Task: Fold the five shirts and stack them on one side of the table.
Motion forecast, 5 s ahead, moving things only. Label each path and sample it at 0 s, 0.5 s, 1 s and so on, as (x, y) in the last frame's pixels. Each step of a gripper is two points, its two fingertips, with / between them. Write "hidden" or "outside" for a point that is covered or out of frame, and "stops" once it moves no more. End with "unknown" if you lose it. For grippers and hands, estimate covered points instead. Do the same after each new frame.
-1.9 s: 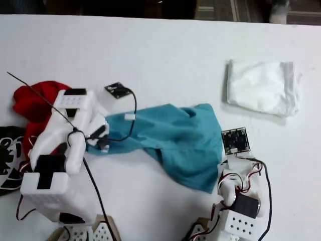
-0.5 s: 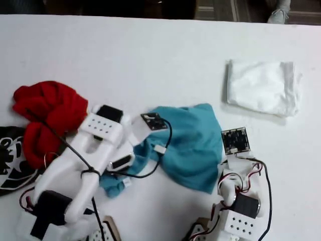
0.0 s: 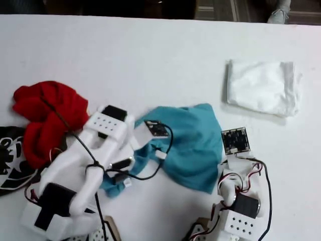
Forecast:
teal shirt: (168, 149) (165, 149) (164, 148) (164, 148) (162, 148) (162, 148) (162, 148) (162, 148) (161, 147) (165, 148) (166, 148)
left gripper: (118, 182)/(119, 165) (113, 157)/(107, 145) (109, 143)/(104, 137) (100, 157)/(99, 148) (96, 158)/(92, 151) (102, 157)/(93, 152) (108, 155)/(94, 153) (99, 148)/(95, 145) (96, 141)/(92, 138) (111, 154)/(107, 149) (116, 158)/(112, 154)

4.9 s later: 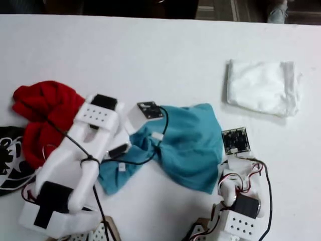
teal shirt: (166, 148) (165, 148) (165, 147) (164, 147) (160, 147) (157, 147) (155, 133) (155, 109) (169, 129) (168, 137) (166, 138)
left gripper: (116, 159)/(112, 155) (117, 154)/(113, 149) (118, 148)/(114, 144) (116, 144)/(112, 140) (101, 142)/(97, 138) (92, 140)/(88, 136) (91, 127)/(87, 123) (95, 108)/(91, 104) (114, 142)/(110, 137) (120, 179)/(119, 167) (118, 187)/(117, 173)
right gripper: (226, 171)/(230, 171) (227, 170)/(231, 170) (227, 170)/(231, 170) (224, 166)/(229, 165) (205, 148)/(214, 142) (192, 138)/(201, 131) (200, 124)/(205, 121) (222, 99)/(226, 96) (229, 121)/(233, 118) (231, 129)/(235, 126) (231, 129)/(235, 126)

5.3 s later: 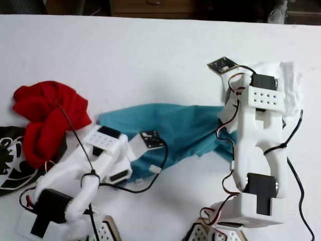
teal shirt: (166, 138) (166, 138) (166, 138) (170, 135) (172, 138) (170, 138) (164, 135) (157, 132) (153, 129) (160, 130) (157, 130)
left gripper: (118, 187)/(115, 177) (116, 179)/(115, 170) (121, 189)/(117, 178) (113, 179)/(110, 175) (113, 180)/(109, 176) (113, 179)/(109, 175) (111, 178)/(107, 174) (109, 176)/(106, 172) stops
right gripper: (231, 129)/(235, 126) (231, 129)/(235, 126) (231, 129)/(235, 126) (233, 128)/(239, 124) (231, 143)/(241, 134) (220, 169)/(226, 163) (214, 151)/(220, 146) (209, 133)/(214, 129) (209, 121)/(213, 118) (221, 136)/(225, 133) (216, 150)/(221, 146)

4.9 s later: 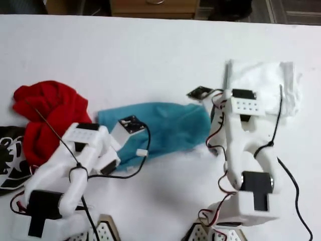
teal shirt: (157, 131) (157, 129) (156, 128) (155, 128) (155, 128) (159, 127) (165, 129) (174, 133) (176, 135) (178, 137) (179, 139)
left gripper: (108, 174)/(104, 171) (108, 174)/(104, 171) (108, 174)/(104, 171) (108, 174)/(104, 171) (108, 174)/(104, 171) (108, 174)/(104, 171) (108, 174)/(104, 171) (108, 174)/(104, 171) (102, 169)/(98, 165) (102, 166)/(98, 163) (106, 166)/(102, 163)
right gripper: (217, 154)/(221, 151) (215, 133)/(219, 130) (214, 119)/(218, 116) (214, 127)/(218, 124) (214, 129)/(218, 126) (222, 126)/(226, 123) (234, 145)/(238, 142) (242, 175)/(246, 172) (261, 166)/(265, 163) (260, 174)/(264, 171) (252, 175)/(257, 174)

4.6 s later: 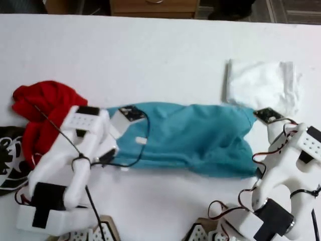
teal shirt: (178, 138) (179, 140) (181, 141) (181, 141) (181, 138) (182, 132) (183, 126) (184, 124) (182, 135) (178, 162) (179, 162)
left gripper: (102, 166)/(98, 163) (107, 166)/(103, 163) (112, 167)/(108, 163) (112, 167)/(108, 163) (110, 160)/(106, 157) (107, 144)/(103, 140) (103, 128)/(99, 124) (72, 109)/(68, 109) (47, 103)/(41, 103) (35, 113)/(26, 108) (39, 111)/(30, 105)
right gripper: (259, 176)/(263, 174) (251, 175)/(256, 174) (242, 174)/(249, 174) (239, 181)/(245, 179) (242, 173)/(248, 170) (256, 142)/(261, 140) (270, 111)/(274, 110) (294, 95)/(298, 94) (312, 104)/(316, 102) (318, 132)/(320, 131) (316, 124)/(320, 123)

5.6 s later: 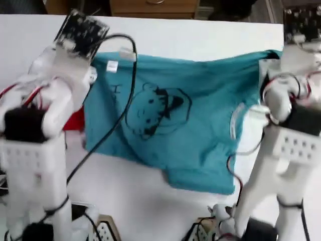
teal shirt: (175, 113) (172, 124) (173, 133) (173, 135) (173, 137) (171, 137) (168, 138) (168, 138) (167, 138) stops
red shirt: (49, 118) (49, 118) (49, 118) (49, 118) (49, 118) (49, 118) (49, 118) (49, 118) (49, 118) (46, 119) (33, 121)
left gripper: (92, 74)/(87, 71) (99, 91)/(94, 88) (98, 117)/(94, 113) (97, 138)/(93, 134) (96, 141)/(92, 138) (96, 142)/(92, 139) (95, 142)/(91, 138) (92, 143)/(88, 138) (87, 139)/(81, 133) (75, 121)/(62, 116) (59, 120)/(50, 117)
right gripper: (270, 57)/(275, 56) (254, 85)/(259, 84) (245, 121)/(249, 119) (238, 153)/(243, 150) (238, 159)/(242, 157) (235, 158)/(240, 155) (226, 165)/(231, 160) (223, 173)/(230, 168) (222, 178)/(230, 171) (228, 165)/(238, 155) (228, 149)/(239, 141)

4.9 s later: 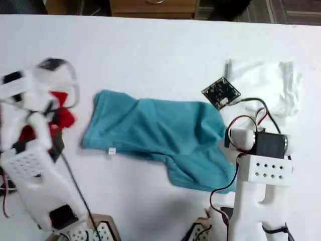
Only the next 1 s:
red shirt: (35, 120) (29, 122) (23, 124)
left gripper: (54, 123)/(44, 120) (79, 111)/(71, 107) (104, 99)/(98, 94)
right gripper: (229, 152)/(240, 143) (222, 138)/(233, 130) (214, 124)/(225, 118)

